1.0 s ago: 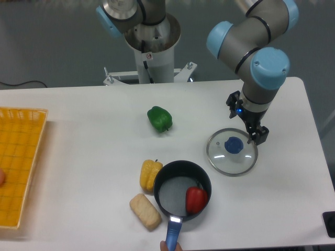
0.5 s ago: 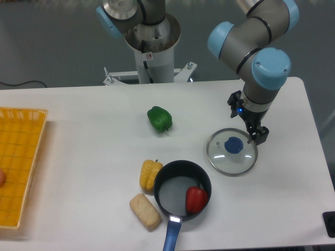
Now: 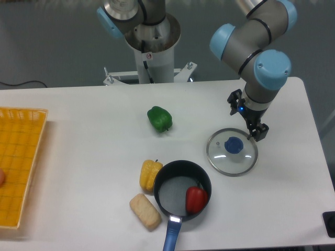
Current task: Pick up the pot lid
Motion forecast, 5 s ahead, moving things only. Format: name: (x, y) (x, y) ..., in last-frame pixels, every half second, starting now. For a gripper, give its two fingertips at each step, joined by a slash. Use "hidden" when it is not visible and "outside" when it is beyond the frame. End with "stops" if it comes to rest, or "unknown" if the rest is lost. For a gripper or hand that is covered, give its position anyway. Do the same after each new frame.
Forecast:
gripper: (248, 137)/(232, 114) (256, 142)/(239, 120) (253, 145)/(232, 127) (251, 144)/(227, 131) (247, 150)/(222, 138) (245, 153)/(221, 140) (245, 154)/(221, 142) (244, 154)/(222, 141) (240, 152)/(225, 144) (239, 151)/(228, 145) (241, 148)/(230, 143)

